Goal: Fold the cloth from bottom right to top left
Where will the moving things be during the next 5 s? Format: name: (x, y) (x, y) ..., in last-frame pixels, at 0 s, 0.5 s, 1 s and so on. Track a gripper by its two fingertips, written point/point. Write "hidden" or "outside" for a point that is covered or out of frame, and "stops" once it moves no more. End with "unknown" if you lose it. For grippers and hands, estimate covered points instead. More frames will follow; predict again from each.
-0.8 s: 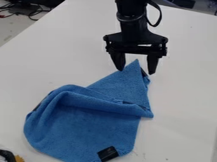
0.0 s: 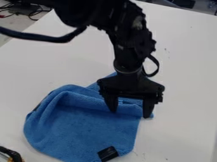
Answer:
blue cloth: (91, 118) (91, 118) (91, 118) (91, 117) (91, 116) (91, 115) (92, 107) (94, 98) (94, 89) (85, 82) (77, 77)
black robot gripper: (114, 112)/(146, 118) (100, 141)/(132, 148) (97, 161)/(127, 161) (101, 161)/(126, 161) (106, 155)/(123, 154) (112, 149)/(121, 148) (106, 122)/(112, 122) (98, 90)/(102, 90) (89, 72)/(92, 72) (81, 69)/(85, 68) (78, 64)/(81, 63)

